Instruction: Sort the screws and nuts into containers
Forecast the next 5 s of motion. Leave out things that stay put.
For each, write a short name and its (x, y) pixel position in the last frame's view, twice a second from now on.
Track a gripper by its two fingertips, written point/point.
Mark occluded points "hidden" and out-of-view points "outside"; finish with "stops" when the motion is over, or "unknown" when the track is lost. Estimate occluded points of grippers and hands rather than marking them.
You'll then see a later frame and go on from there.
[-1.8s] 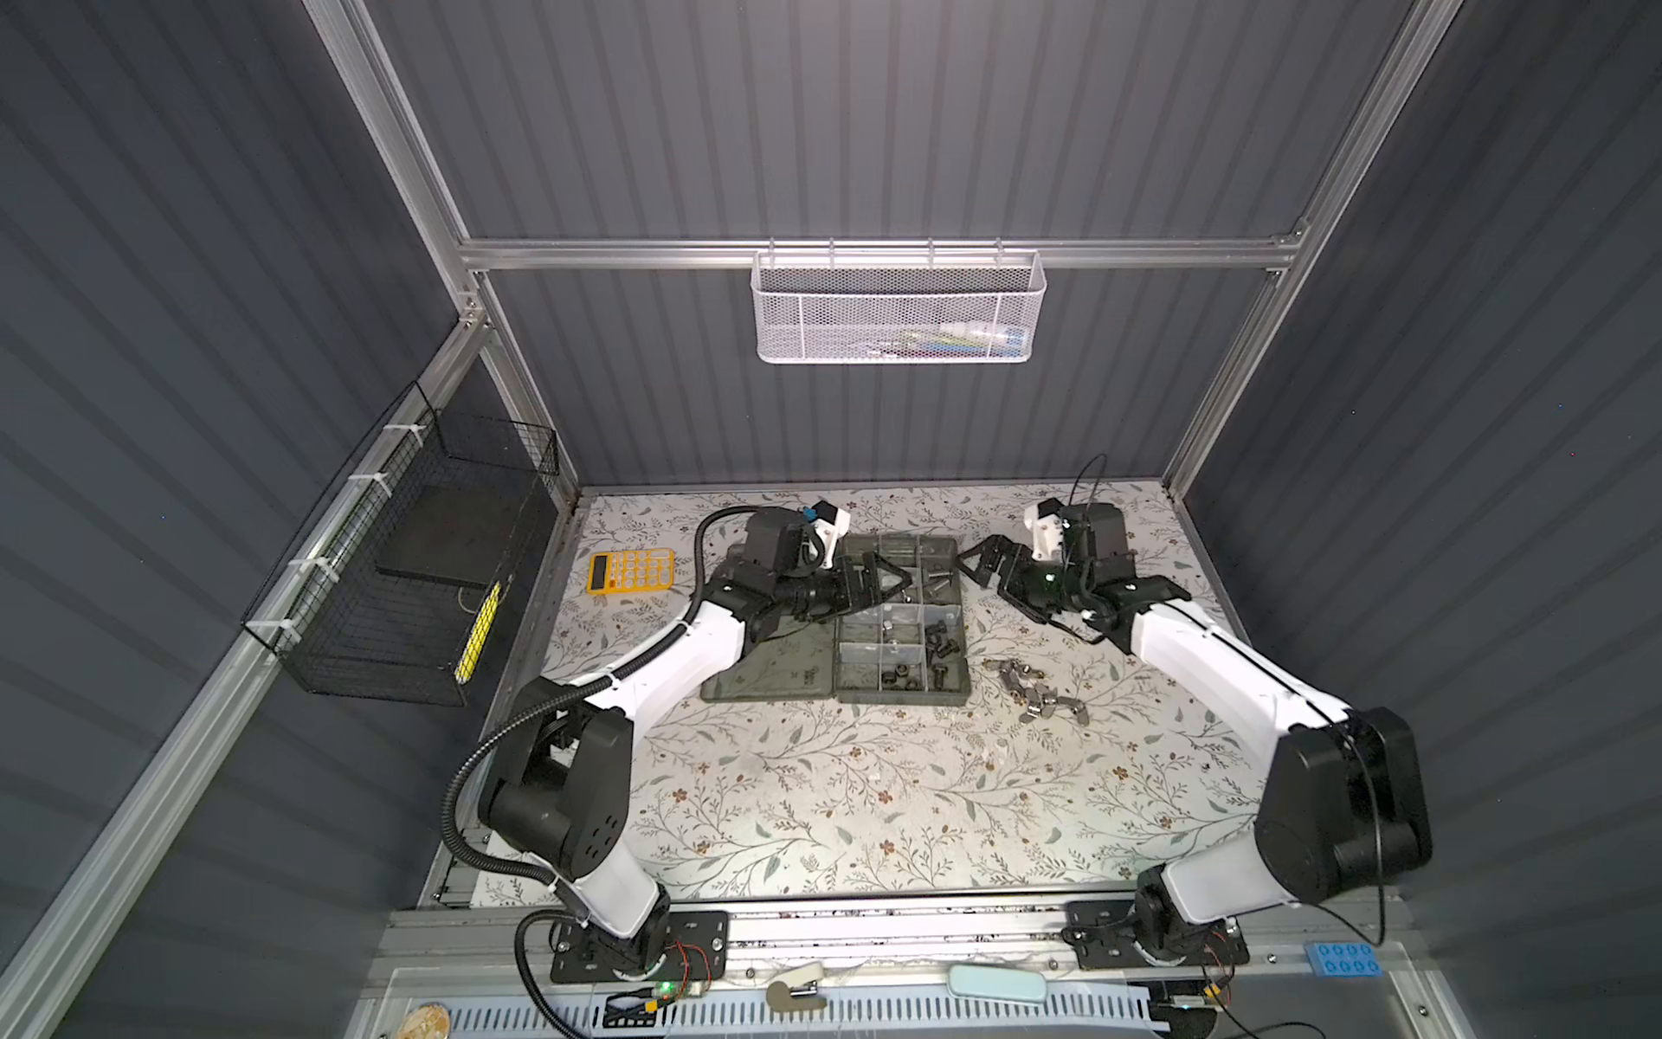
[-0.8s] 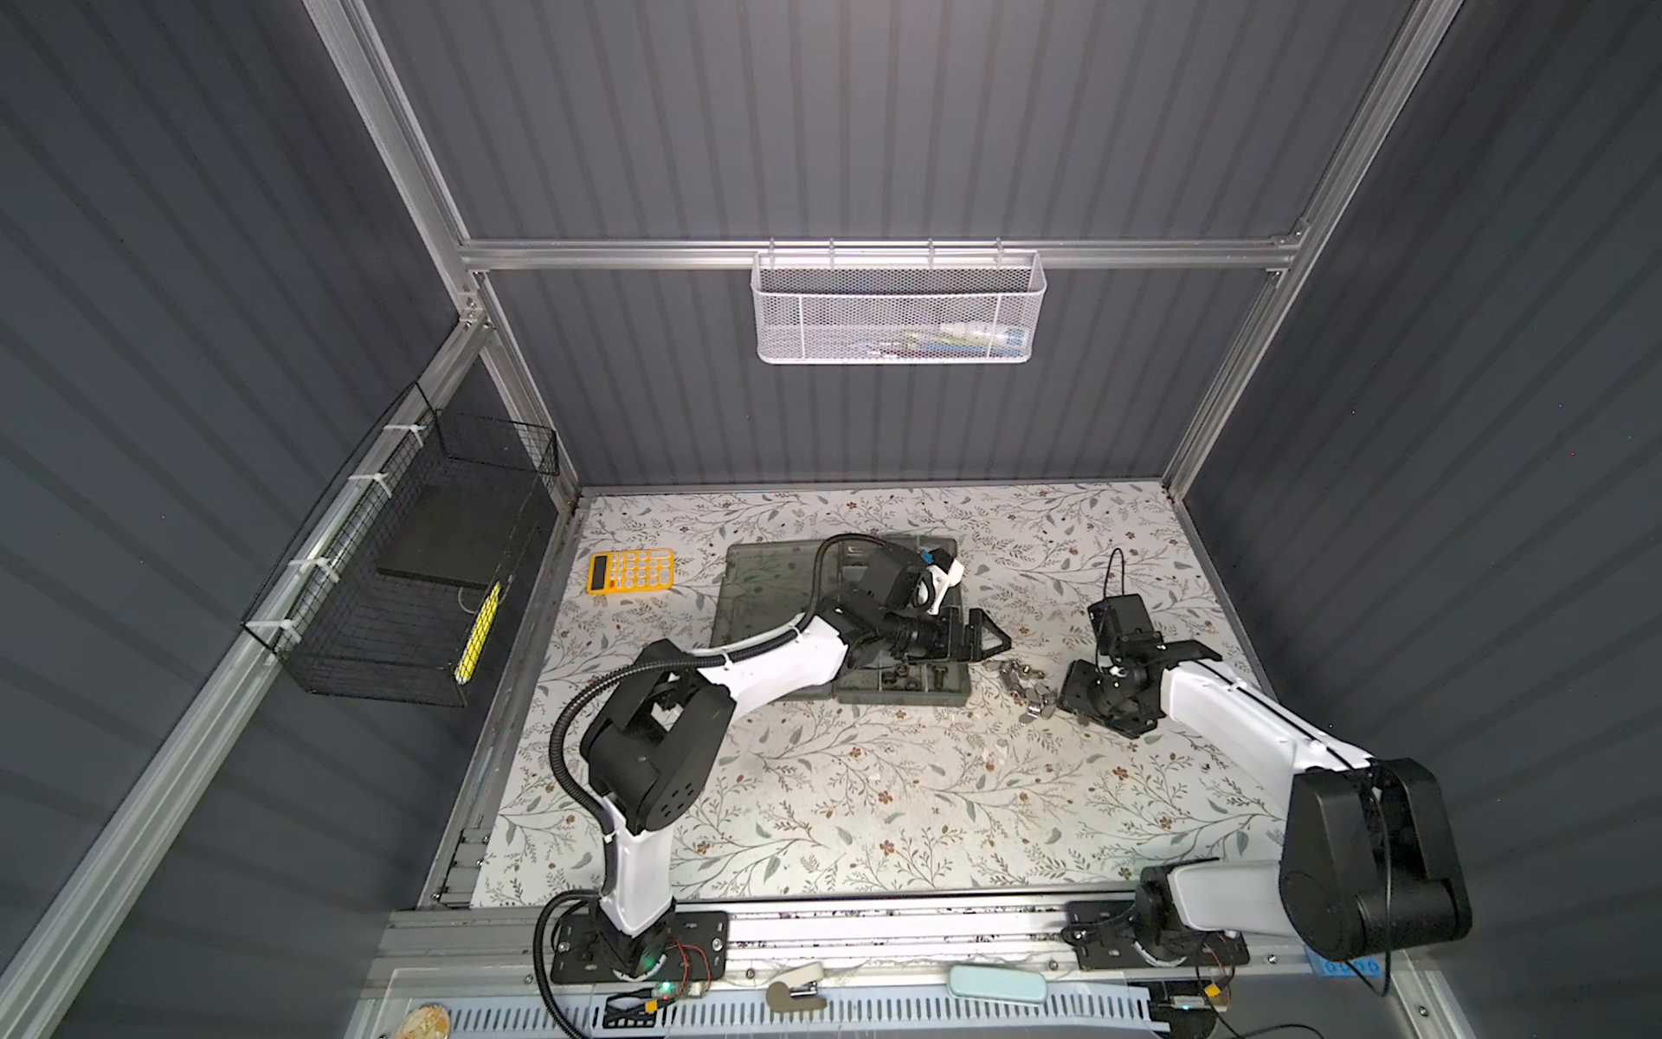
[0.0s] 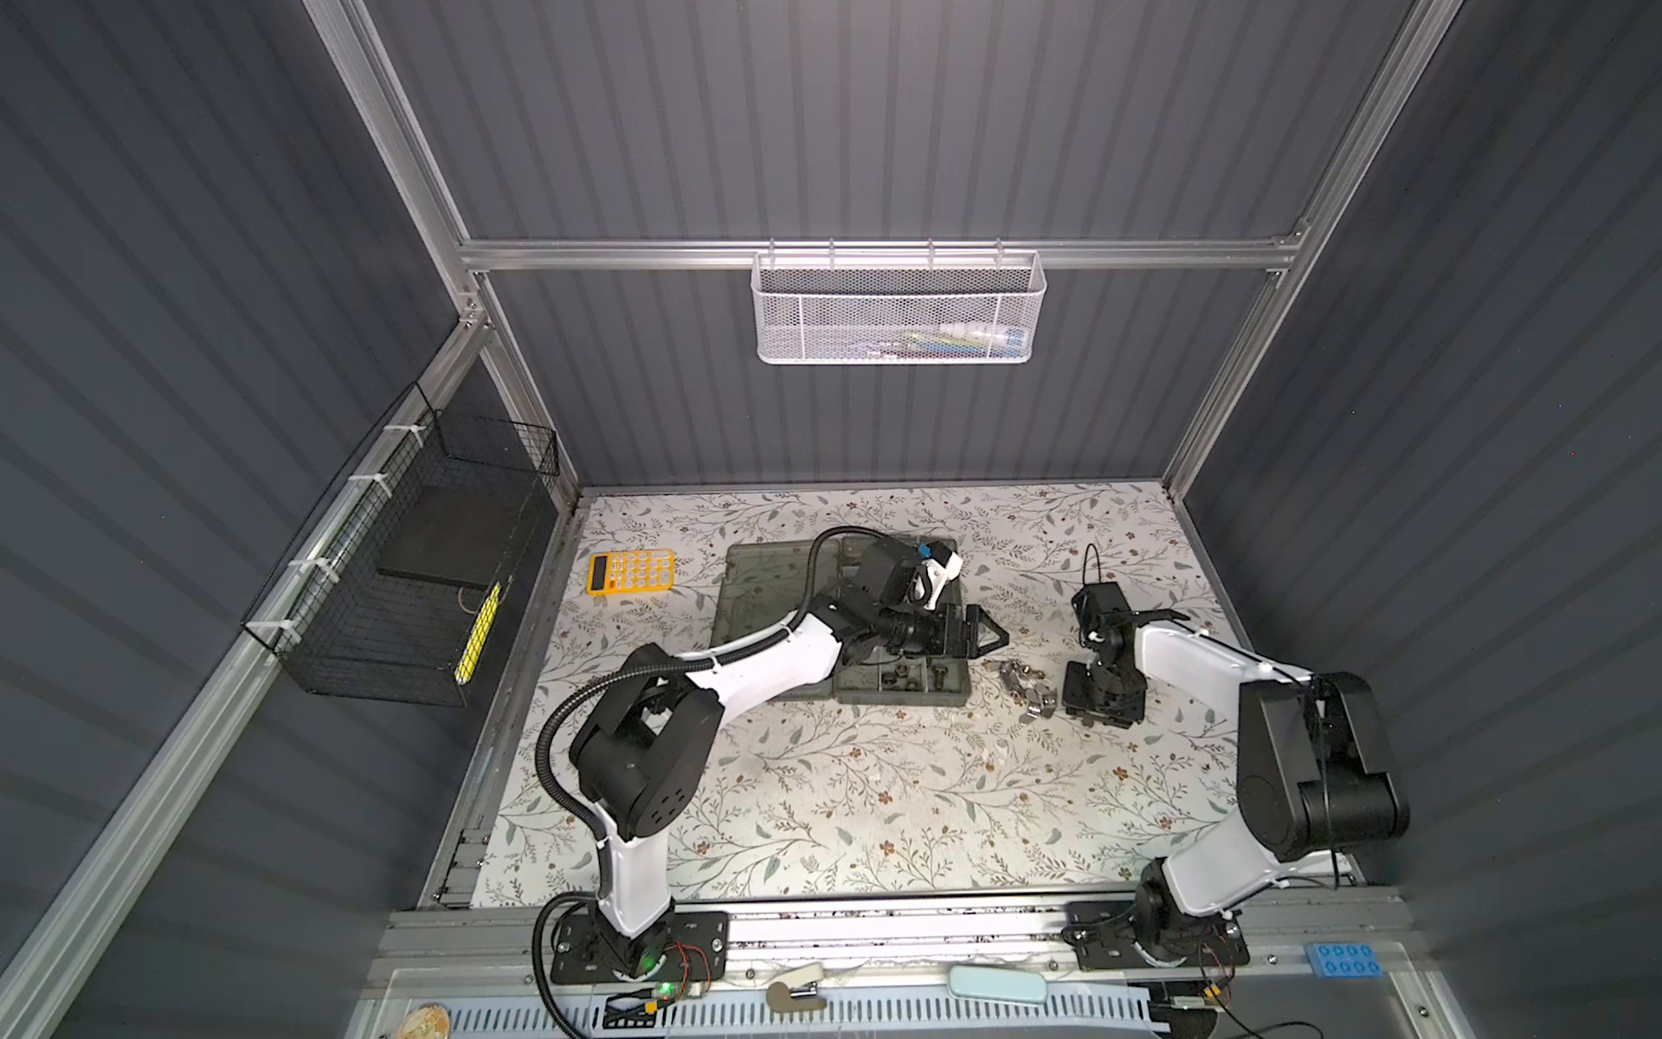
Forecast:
small metal wing nut: (1078, 709) (1075, 712) (1068, 703) (1033, 645) (980, 591) (917, 569) (898, 584) (899, 589) (901, 592) hidden hidden
robot's left gripper: (961, 642)/(1008, 641) (961, 642)/(1008, 641) (961, 643)/(1008, 642) (925, 618)/(970, 609) (881, 581)/(920, 558) (839, 586)/(874, 557) (842, 583)/(876, 554) (845, 582)/(878, 553) (849, 580)/(881, 552) (883, 605)/(920, 583) (901, 619)/(940, 600)
robot's right gripper: (1076, 714)/(1103, 721) (1075, 713)/(1091, 717) (1069, 701)/(1081, 703) (1050, 655)/(1060, 658) (975, 579)/(983, 583) (903, 564)/(909, 568) (889, 580)/(898, 586) (889, 584)/(903, 592) (897, 558)/(918, 568) (958, 592)/(995, 604) (1005, 654)/(1052, 664)

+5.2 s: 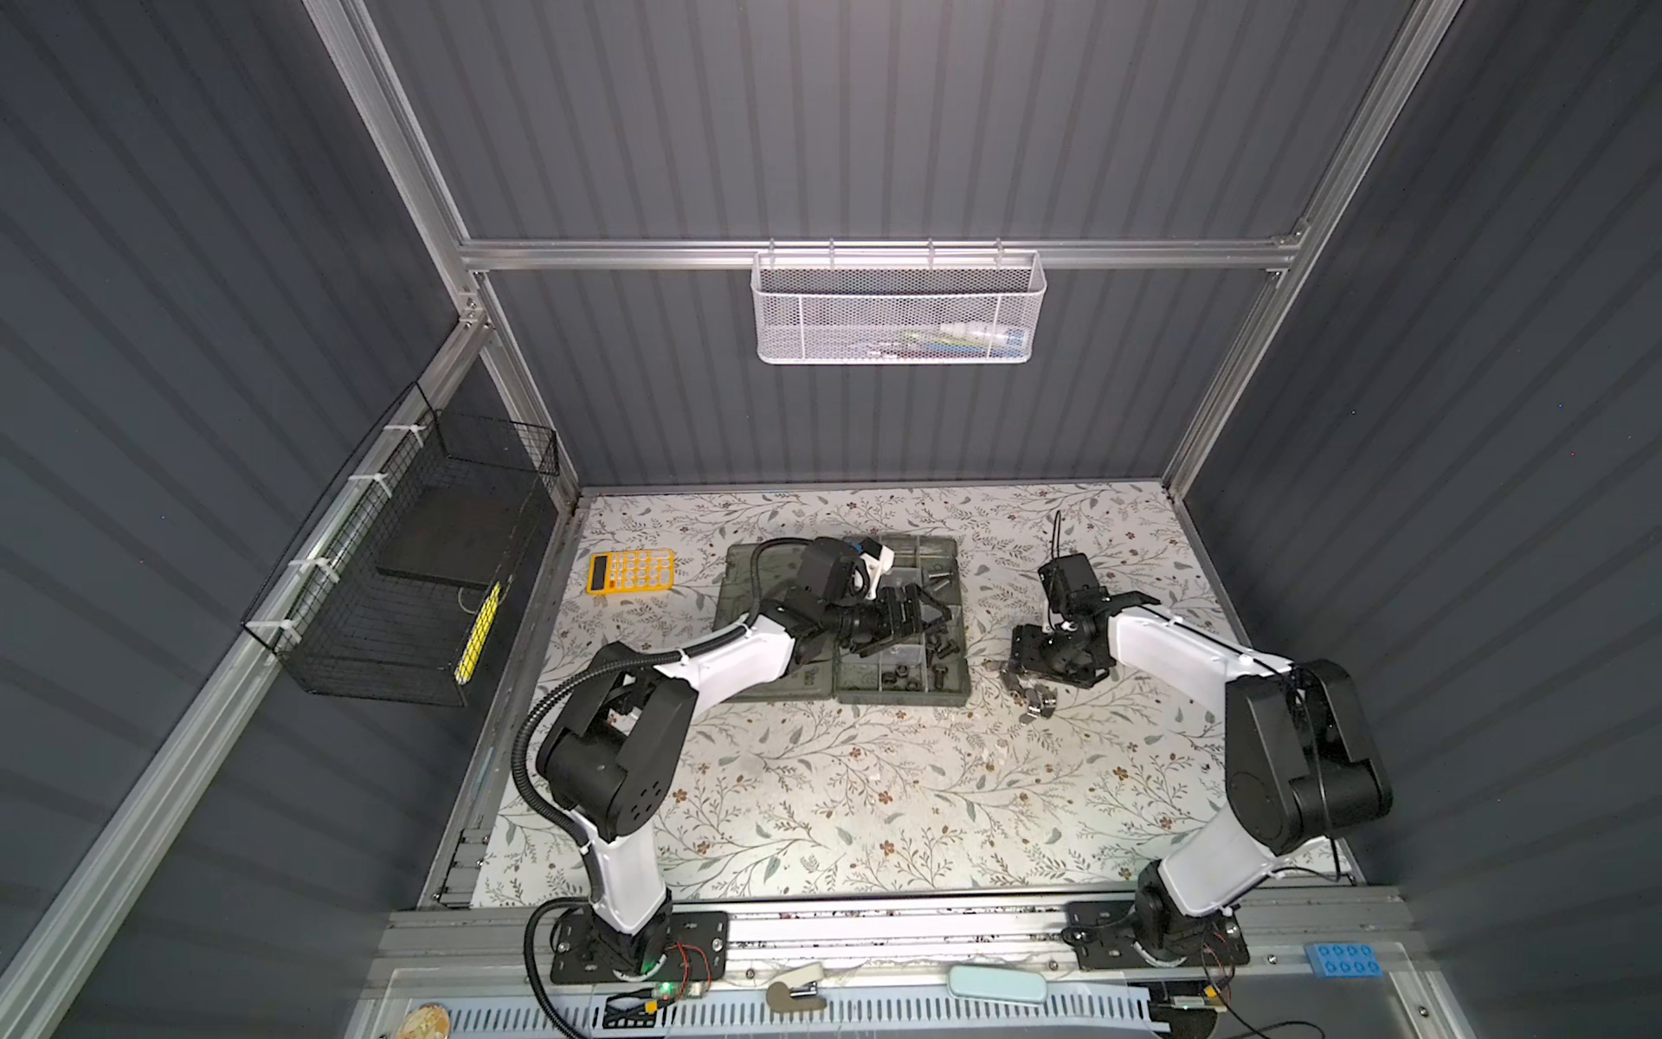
small metal wing nut: (1028, 673) (1028, 673) (1027, 673) (1024, 671) (1022, 669) (1021, 668) (999, 626) (945, 561) (904, 563) (908, 575) (909, 590)
robot's left gripper: (910, 634)/(951, 616) (928, 643)/(970, 631) (928, 644)/(971, 633) (928, 644)/(972, 634) (928, 644)/(971, 635) (929, 643)/(972, 634) (907, 625)/(950, 613) (862, 585)/(897, 563) stops
robot's right gripper: (1012, 664)/(1055, 673) (1019, 680)/(1048, 685) (1017, 671)/(1042, 676) (1013, 663)/(1033, 666) (1015, 653)/(1024, 655) (1018, 654)/(1020, 655) (1001, 605)/(1003, 605) (937, 550)/(939, 551) (897, 553)/(899, 555) (901, 561)/(906, 565) (903, 567)/(917, 575)

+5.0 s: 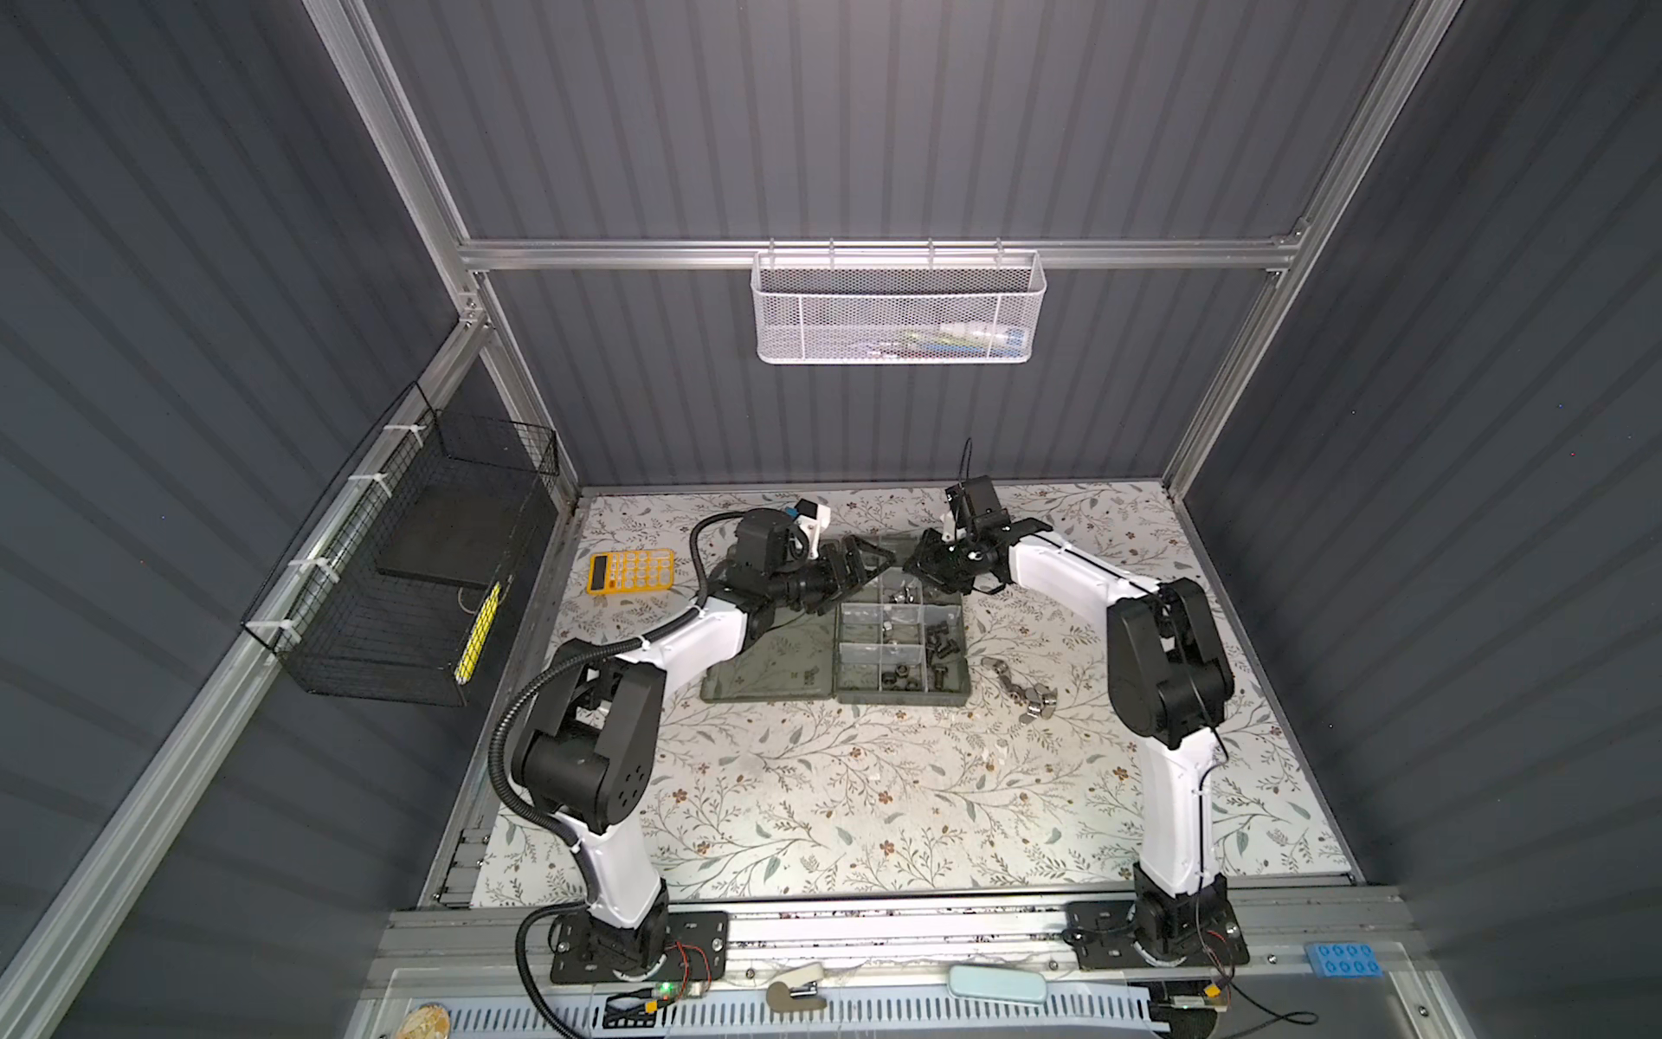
small metal wing nut: (1044, 699) (1044, 699) (1044, 699) (1044, 699) (1044, 699) (1044, 699) (1041, 699) (1021, 667) (976, 610) (922, 579) (903, 590)
robot's left gripper: (864, 584)/(896, 560) (910, 622)/(949, 609) (933, 641)/(977, 636) (934, 643)/(978, 639) (934, 643)/(978, 639) (933, 643)/(978, 639) (932, 644)/(977, 640) (927, 639)/(974, 637) (876, 600)/(917, 584) (857, 590)/(893, 568) (857, 592)/(892, 569)
robot's right gripper: (903, 567)/(917, 575) (973, 598)/(1014, 614) (1039, 682)/(1098, 704) (1051, 706)/(1084, 718) (1041, 693)/(1069, 703) (1040, 700)/(1057, 706) (1038, 696)/(1049, 700) (1024, 663)/(1034, 666) (976, 599)/(983, 604) (915, 570)/(921, 576) (897, 585)/(903, 591)

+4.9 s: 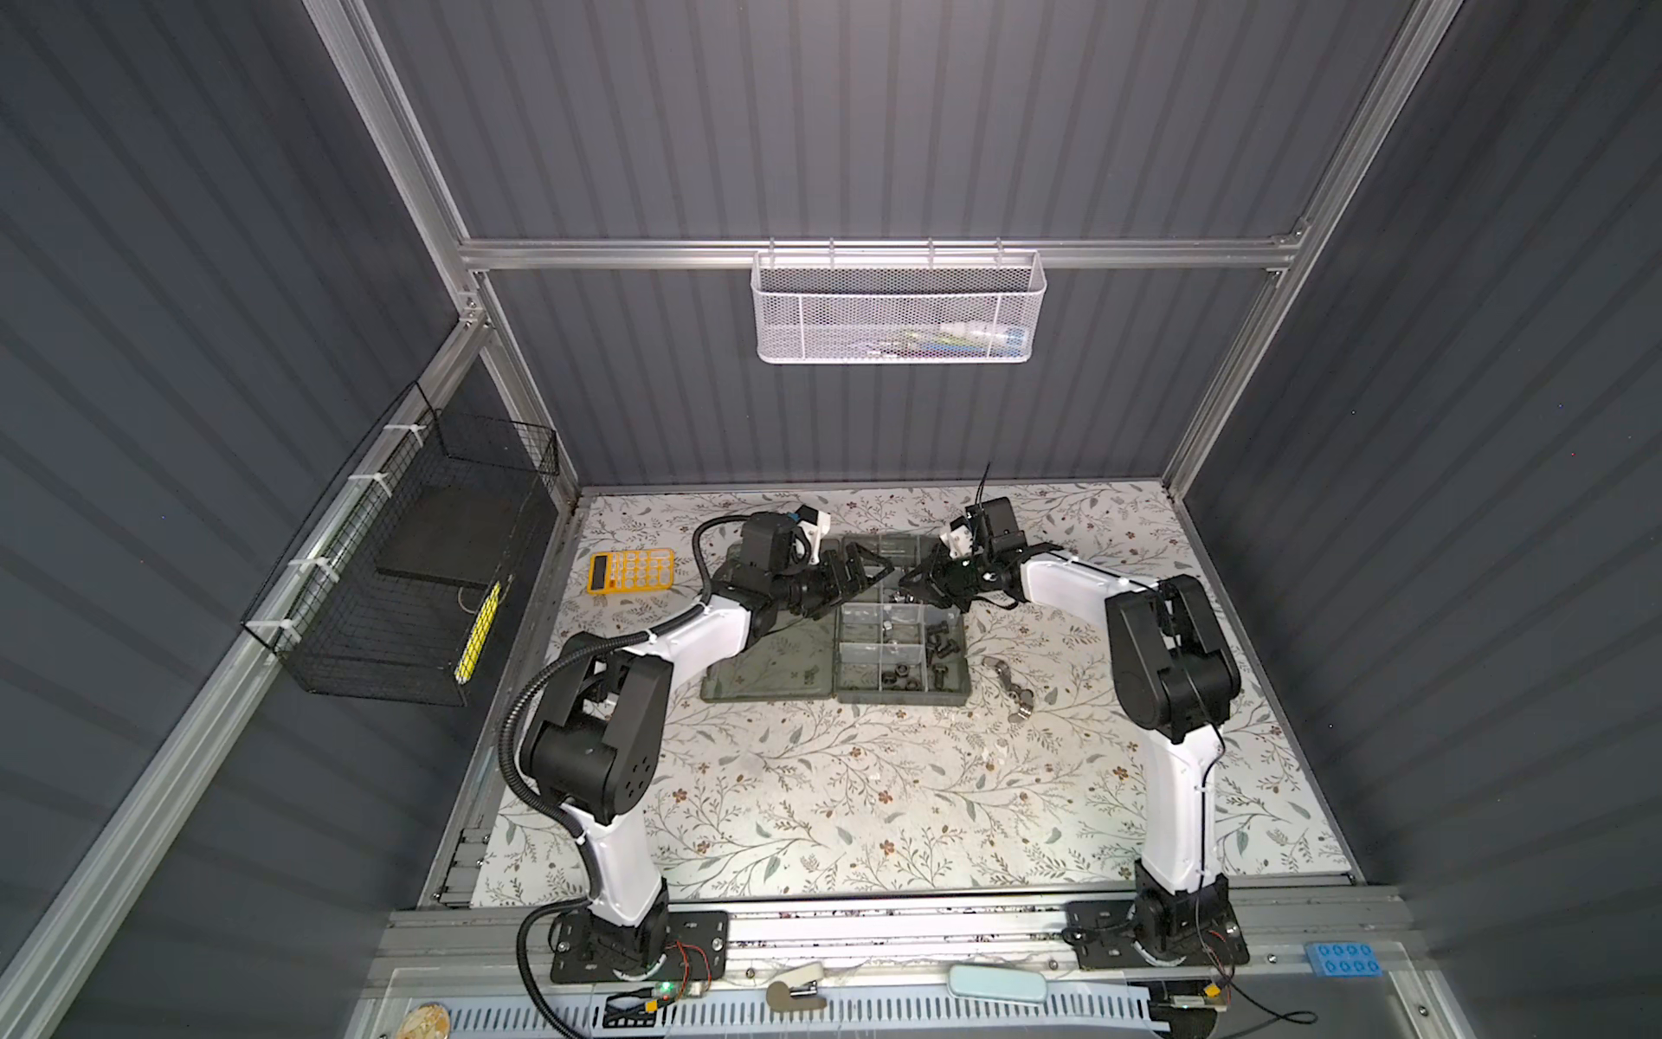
small metal wing nut: (1023, 709) (1023, 709) (1023, 709) (1023, 709) (1023, 709) (1023, 709) (1023, 709) (1023, 710) (1023, 711) (1018, 686) (975, 621)
robot's left gripper: (857, 590)/(892, 567) (858, 592)/(893, 569) (858, 592)/(893, 569) (858, 592)/(893, 569) (891, 611)/(929, 594) (917, 630)/(956, 618) (927, 638)/(968, 629) (927, 637)/(969, 629) (928, 638)/(969, 630) (928, 639)/(970, 632) (902, 620)/(943, 610)
robot's right gripper: (900, 585)/(905, 590) (894, 585)/(902, 593) (891, 581)/(902, 592) (893, 573)/(909, 588) (935, 569)/(962, 589) (985, 612)/(1035, 637) (1017, 695)/(1058, 713) (1012, 712)/(1036, 720) (1022, 709)/(1033, 712) (1017, 678)/(1027, 682) (972, 617)/(979, 621)

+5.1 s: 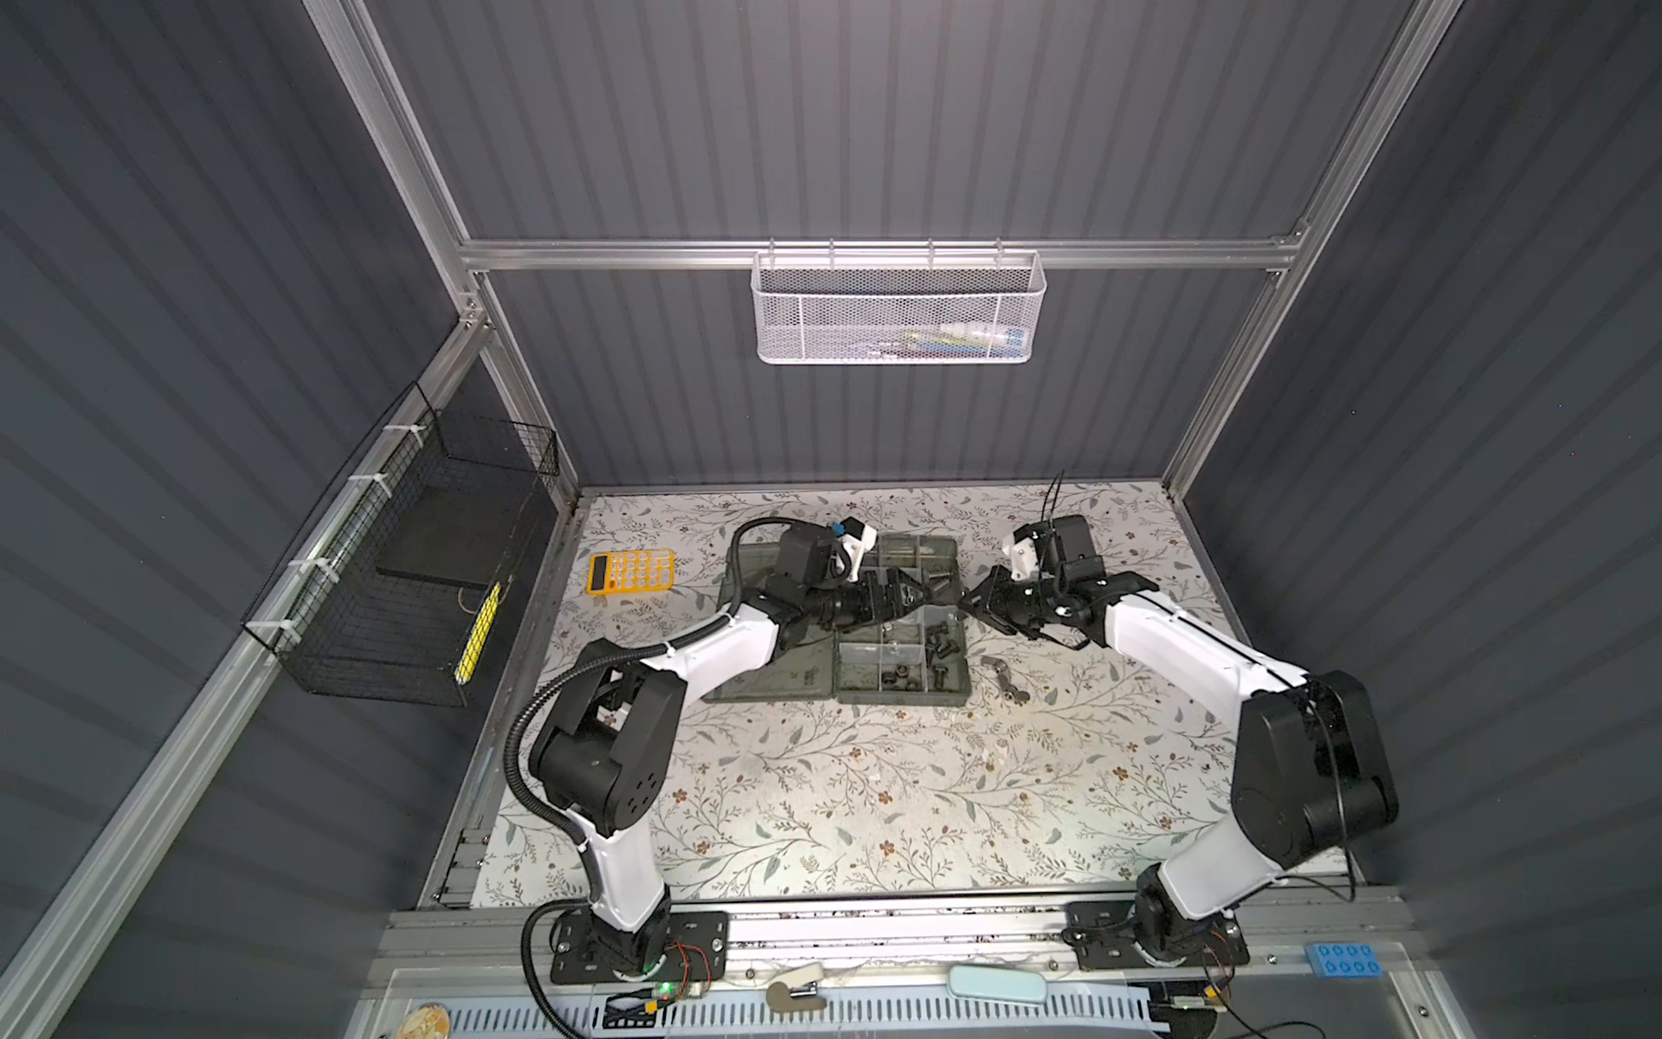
small metal wing nut: (966, 608) (922, 577) (906, 584) (901, 586) (896, 590) (896, 590) (896, 590) hidden hidden hidden hidden
robot's left gripper: (891, 607)/(930, 594) (868, 589)/(905, 572) (865, 586)/(902, 569) (865, 587)/(902, 568) (865, 586)/(902, 568) (867, 585)/(903, 567) (893, 604)/(932, 593) (912, 615)/(956, 607) (910, 631)/(957, 614) (941, 664)/(987, 645) (942, 665)/(987, 645)
robot's right gripper: (961, 605)/(968, 609) (917, 570)/(922, 576) (896, 574)/(900, 580) (895, 576)/(900, 585) (894, 574)/(901, 586) (900, 553)/(911, 571) (953, 551)/(980, 584) (992, 605)/(1035, 637) (1012, 671)/(1051, 690) (1000, 683)/(1028, 690) (999, 689)/(1021, 692)

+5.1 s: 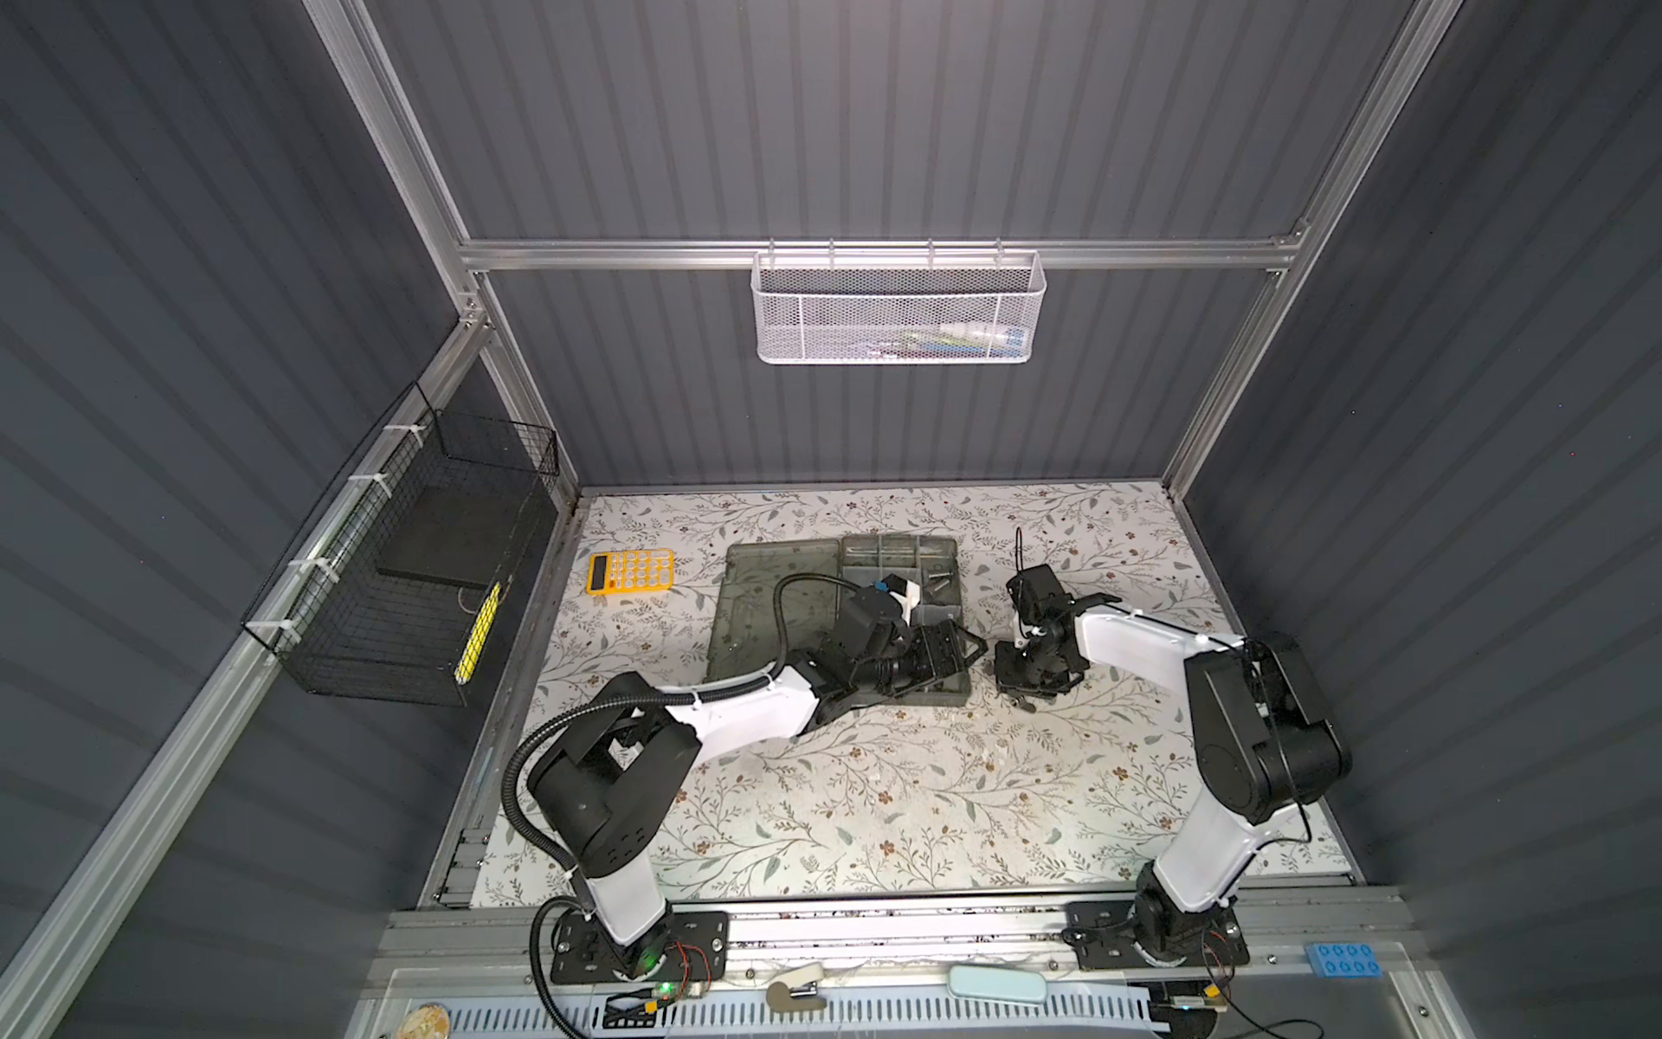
small metal wing nut: (1021, 701) (1021, 704) (1021, 711) (1021, 716) (1013, 695) (981, 629) (938, 585) (914, 575) (909, 583) stops
robot's left gripper: (941, 667)/(986, 647) (942, 668)/(987, 648) (946, 674)/(992, 656) (947, 677)/(994, 659) (948, 665)/(997, 649) (909, 623)/(955, 601) (872, 610)/(912, 581) (866, 610)/(902, 578) stops
robot's right gripper: (998, 688)/(1018, 691) (995, 693)/(1017, 695) (1001, 707)/(1024, 710) (1012, 713)/(1023, 714) (1009, 687)/(1018, 689) (977, 613)/(984, 617) (932, 587)/(937, 593) (904, 563)/(909, 569) (898, 587)/(906, 593) (897, 581)/(910, 591) (909, 552)/(934, 567)

